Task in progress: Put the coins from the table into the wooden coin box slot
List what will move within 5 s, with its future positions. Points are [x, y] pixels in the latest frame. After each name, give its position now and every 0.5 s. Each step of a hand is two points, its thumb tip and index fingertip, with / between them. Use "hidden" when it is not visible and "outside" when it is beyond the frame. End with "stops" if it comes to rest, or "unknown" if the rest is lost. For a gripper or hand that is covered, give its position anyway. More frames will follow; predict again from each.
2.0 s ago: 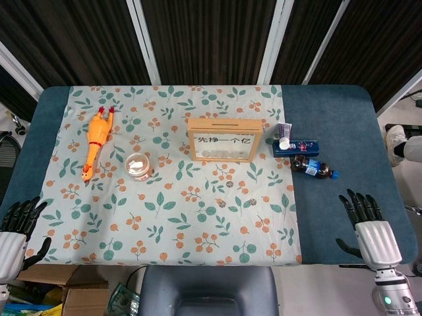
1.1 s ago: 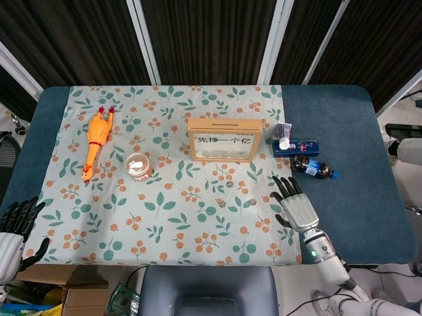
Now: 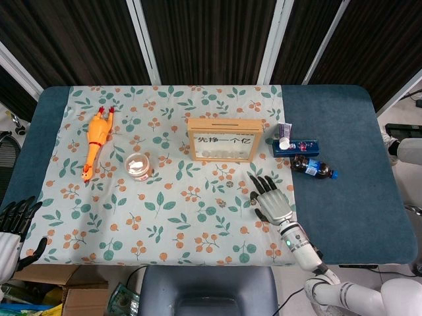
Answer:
silver coin: [253, 202] [253, 202] [253, 202] [252, 203] [251, 202] [250, 200] [242, 168] [230, 129] [226, 121] [229, 124] [231, 124]
right robot hand: [256, 209]/[251, 199] [255, 209]/[252, 200] [254, 207]/[251, 201] [252, 205]/[251, 201] [251, 204]/[250, 200] [250, 201]/[249, 198] [241, 170]/[242, 165] [229, 131]/[229, 127] [226, 122]/[226, 118] [229, 125]/[229, 122] [230, 126]/[230, 122]

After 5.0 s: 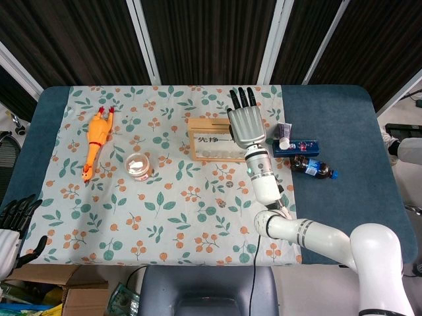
right robot hand: [230, 126]/[230, 122] [228, 126]/[227, 119] [214, 158]/[209, 145] [220, 199]/[214, 189] [225, 212]/[222, 203] [229, 209]/[225, 201] [226, 209]/[223, 201] [226, 209]/[222, 201] [224, 208]/[221, 203] stops

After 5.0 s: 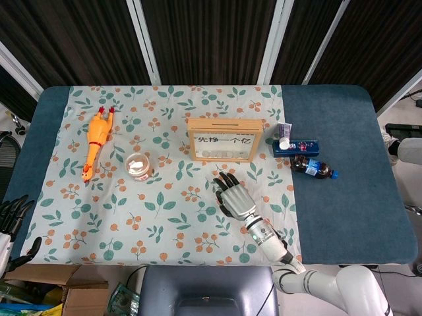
silver coin: [222, 204] [213, 189] [227, 139] [235, 120] [234, 120] hidden hidden hidden [231, 124] [229, 124] hidden
right robot hand: [221, 206]/[220, 202] [212, 190]/[213, 186] [225, 141]/[227, 137] [233, 122]/[235, 118] [233, 122]/[234, 118] [237, 127]/[237, 122] [236, 127]/[236, 122] [233, 126]/[234, 122] [231, 126]/[231, 122] [229, 126]/[229, 121] [228, 125]/[226, 115]

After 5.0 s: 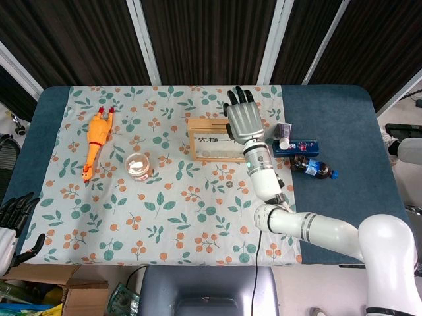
left robot hand: [43, 234]/[39, 198] [42, 234]/[37, 198] [39, 234]/[34, 198] stops
right robot hand: [228, 125]/[226, 115] [232, 162]/[226, 146] [254, 191]/[248, 177] [247, 196]/[241, 184] [237, 191]/[232, 180] [234, 192]/[230, 182] [233, 191]/[229, 182] [232, 189]/[229, 183] stops

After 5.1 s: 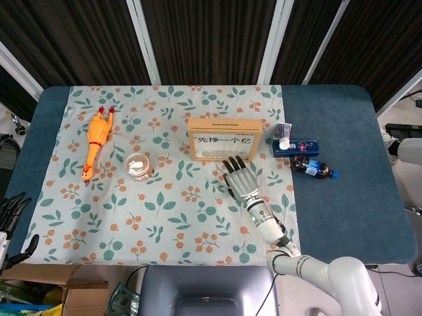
silver coin: [229, 188] [228, 185] [213, 190] [216, 149] [233, 113] [237, 120] [235, 125] [235, 125] [235, 125] hidden hidden
right robot hand: [229, 190]/[228, 185] [228, 186]/[228, 183] [212, 192]/[213, 187] [215, 151]/[216, 146] [231, 115]/[233, 111] [235, 123]/[237, 119] [234, 127]/[235, 122] [233, 127]/[235, 123] [233, 127]/[235, 123] [233, 128]/[233, 123] [228, 129]/[225, 115]

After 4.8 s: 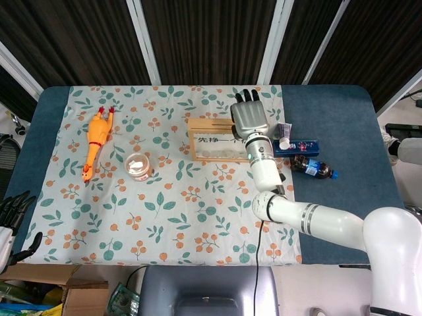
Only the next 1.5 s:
right robot hand: [233, 126]/[233, 120] [222, 133]/[214, 108] [300, 203]/[291, 163] [336, 228]/[339, 188]

